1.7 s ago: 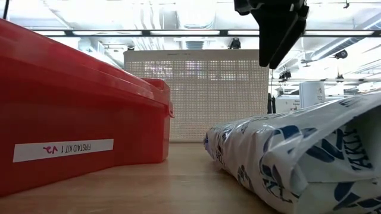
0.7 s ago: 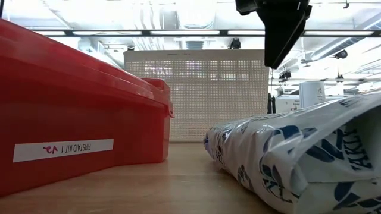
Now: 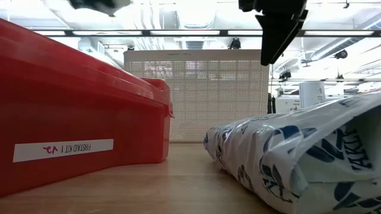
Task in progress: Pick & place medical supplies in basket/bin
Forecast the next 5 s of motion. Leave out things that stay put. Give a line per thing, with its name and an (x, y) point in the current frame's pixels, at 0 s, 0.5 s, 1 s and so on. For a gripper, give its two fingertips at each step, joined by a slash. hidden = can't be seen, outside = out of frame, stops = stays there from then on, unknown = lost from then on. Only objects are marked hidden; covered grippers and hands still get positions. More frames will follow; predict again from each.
white plastic package with blue logos: (310, 153) (310, 153) (310, 153) (310, 153) (310, 153) (310, 153) (310, 153) (304, 153) (301, 153) stops
robot's left gripper: (113, 10)/(115, 3) (168, 50)/(172, 47) (167, 66)/(174, 62) (141, 21)/(148, 5) (105, 31)/(108, 6) (106, 43)/(112, 20) (107, 17)/outside outside outside outside outside
robot's right gripper: (264, 65)/(271, 64) (261, 60)/(272, 61) (267, 56)/(275, 59) (310, 45)/(310, 63) outside outside outside (320, 143)/(338, 139) (261, 61)/(290, 76) (340, 81)/(376, 87) outside

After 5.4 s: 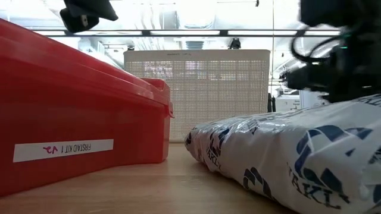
small red and blue box: hidden (198, 140) (194, 140) (181, 140) (181, 140) (181, 140) (179, 140) (172, 140) (172, 140) (171, 140) (169, 140)
robot's left gripper: (115, 9)/(115, 9) (107, 29)/(107, 29) (105, 42)/(105, 42) (99, 47)/(99, 47) (107, 47)/(107, 47) (130, 66)/(130, 66) (111, 104)/(111, 104) (100, 122)/(100, 122) (115, 107)/(120, 102) (112, 138)/(118, 134) (110, 142)/(116, 138)
robot's right gripper: (353, 148)/(353, 148) (246, 105)/(246, 105) (268, 137)/(268, 137) (178, 118)/(178, 118) (215, 108)/(215, 108) (220, 129)/(220, 129) (221, 146)/(221, 146) (177, 128)/(177, 128) (165, 118)/(184, 130) (151, 133)/(176, 152) (138, 110)/(153, 128)

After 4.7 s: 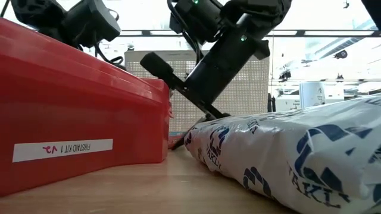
small red and blue box: (171, 140) (167, 140) (164, 140) (161, 140) (160, 141) hidden hidden hidden hidden hidden hidden
robot's left gripper: (111, 142)/(117, 138) (108, 143)/(114, 139) (104, 144)/(110, 141) (104, 115)/(110, 111) (116, 134)/(121, 129) (112, 138)/(116, 134) (107, 141)/(112, 138) (102, 135)/(106, 131) (89, 113)/(94, 108) (88, 120)/(91, 116) (91, 137)/(95, 134)
robot's right gripper: (150, 131)/(172, 149) (136, 110)/(152, 126) (103, 53)/(113, 77) (143, 105)/(162, 121) (157, 133)/(179, 147) (141, 134)/(160, 150) (130, 123)/(148, 141) (115, 98)/(132, 117) (120, 103)/(132, 115) (126, 114)/(143, 128) (132, 117)/(158, 139)

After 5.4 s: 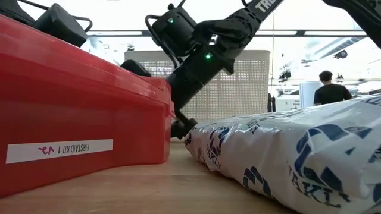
red first aid kit box: (76, 112) (77, 112) (77, 112) (77, 112) (77, 112) (77, 112) (77, 112) (77, 112) (77, 112) (65, 113) (47, 114)
white plastic package with blue logos: (301, 153) (301, 153) (301, 153) (301, 153) (301, 153) (301, 153) (301, 153) (301, 153) (292, 148) (285, 141) (292, 142)
robot's left gripper: (88, 148)/(92, 145) (95, 143)/(99, 139) (99, 118)/(102, 112) (86, 64)/(88, 58) (91, 55)/(93, 47) (90, 56)/(93, 46) (71, 65)/(72, 52) (55, 85)/(53, 74) outside (114, 94)/(117, 83) (110, 37)/(115, 29)
robot's right gripper: (123, 136)/(146, 158) (123, 136)/(138, 148) (131, 131)/(132, 132) (160, 42)/(161, 42) (184, 40)/(187, 43) (182, 32)/(194, 45) (204, 13)/(222, 38) (314, 45)/(353, 81) (307, 121)/(334, 150) (272, 129)/(294, 146) (293, 68)/(312, 104)

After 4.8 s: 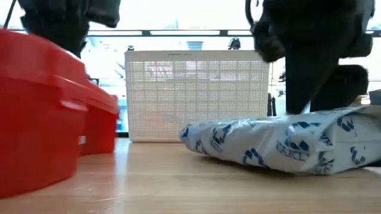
red first aid kit box: (48, 113) (46, 114) (46, 114) (42, 114) (40, 114) (40, 114) (40, 114) (62, 104) (88, 91) (141, 55) (196, 13)
white plastic package with blue logos: (292, 141) (292, 143) (287, 135) (265, 96) (243, 42) (229, 3) hidden hidden hidden hidden hidden
robot's left gripper: (75, 99)/(76, 98) outside (204, 95)/(230, 71) (183, 141)/(203, 136) (186, 4)/outside outside outside outside outside outside/(5, 38) (52, 12)/outside
robot's right gripper: (293, 119)/(313, 138) (305, 75)/(325, 111) (285, 116)/(306, 158) (239, 99)/(256, 149) outside/(225, 18) (207, 25)/(221, 41) outside/(227, 23) (102, 64)/(134, 119) (86, 75)/(98, 94) outside (214, 28)/(219, 32)

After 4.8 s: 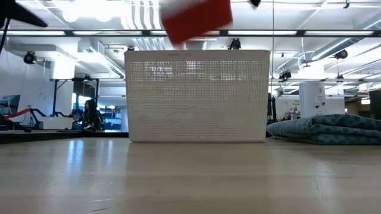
robot's left gripper: (38, 18)/outside outside outside outside outside outside outside (92, 23)/(89, 13) (101, 75)/(100, 68) (101, 92)/(102, 86) (98, 107)/(99, 102)
robot's right gripper: outside (196, 33)/(205, 42) outside outside outside outside outside outside/(318, 12) (329, 27)/(310, 53) stops

